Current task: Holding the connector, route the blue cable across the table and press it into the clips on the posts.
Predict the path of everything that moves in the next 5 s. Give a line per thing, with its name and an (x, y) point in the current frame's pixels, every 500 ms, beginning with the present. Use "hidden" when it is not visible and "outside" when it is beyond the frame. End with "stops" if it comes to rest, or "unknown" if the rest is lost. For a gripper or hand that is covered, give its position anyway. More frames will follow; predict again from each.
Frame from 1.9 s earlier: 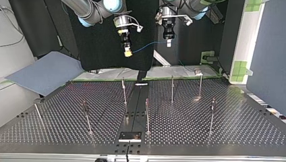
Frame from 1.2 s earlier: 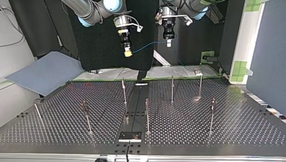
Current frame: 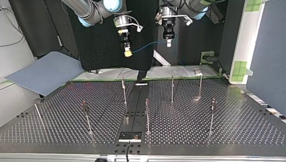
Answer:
robot's left gripper: (169, 46) (169, 46) (169, 46) (169, 46) (169, 46) (169, 46) (169, 46) (169, 46) (169, 46) (169, 46) (168, 40)

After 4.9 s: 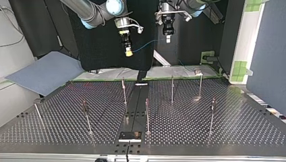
blue cable with connector: (161, 44) (160, 41) (160, 42) (163, 49) (168, 53) (173, 57) (176, 62) (181, 67) (188, 72) (190, 77) (194, 83)
robot's left gripper: (168, 42) (168, 37) (167, 39) (172, 51) (179, 59) (186, 63) (191, 65) (204, 73) (220, 79) (219, 84) (216, 94)
robot's right gripper: (129, 53) (129, 48) (130, 50) (134, 57) (135, 65) (139, 66) (144, 73) (150, 79) (155, 85) (159, 93) (168, 97)

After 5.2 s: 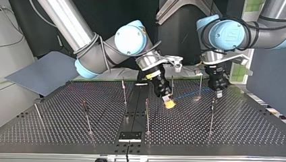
blue cable with connector: (196, 86) (200, 88) (202, 90) (200, 91) (198, 93) (197, 93) stops
robot's left gripper: (220, 97) (233, 103) (234, 108) (232, 112) (231, 118) (233, 112) (228, 102) (220, 91) (216, 86) (208, 92) (199, 99)
robot's right gripper: (170, 101) (174, 103) (172, 104) (170, 105) (164, 108) (163, 108) stops

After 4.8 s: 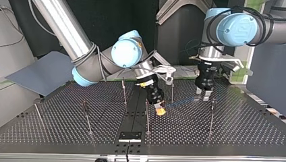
blue cable with connector: (196, 93) (197, 94) (197, 94) (198, 94) (199, 91) (200, 86) (199, 80) (198, 76) (198, 76) (197, 78) (195, 81)
robot's left gripper: (203, 96) (197, 108) (196, 112) (199, 110) (200, 100) (195, 91) (188, 77) (181, 65) (179, 72) (182, 77) (183, 83)
robot's right gripper: (162, 108) (161, 108) (160, 109) (160, 108) (162, 102) (160, 92) (157, 81) (152, 72) (147, 70) (147, 77) (142, 79)

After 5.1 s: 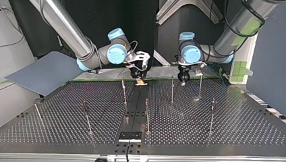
blue cable with connector: (195, 82) (192, 84) (192, 83) (192, 83) (192, 82) (192, 83) (192, 83) (192, 83) (192, 83) (192, 83) (188, 86)
robot's left gripper: (183, 85) (187, 92) (185, 89) (185, 84) (177, 73) (165, 74) (164, 80) (163, 86) (163, 85) (163, 85) (165, 89)
robot's right gripper: (142, 79) (137, 83) (137, 84) (138, 84) (138, 83) (137, 84) (136, 85) (136, 85) (136, 85) (136, 85) (133, 90)

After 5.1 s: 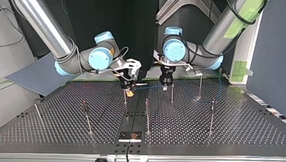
blue cable with connector: (187, 87) (179, 90) (176, 92) (176, 94) (173, 98) (171, 100) (170, 100) stops
robot's left gripper: (165, 90) (166, 94) (163, 98) (158, 101) (161, 110) (164, 118) (166, 116) (164, 110) (164, 103) (161, 94) (154, 93)
robot's right gripper: (131, 91) (122, 95) (117, 98) (117, 98) (114, 101) (107, 106) (104, 108) stops

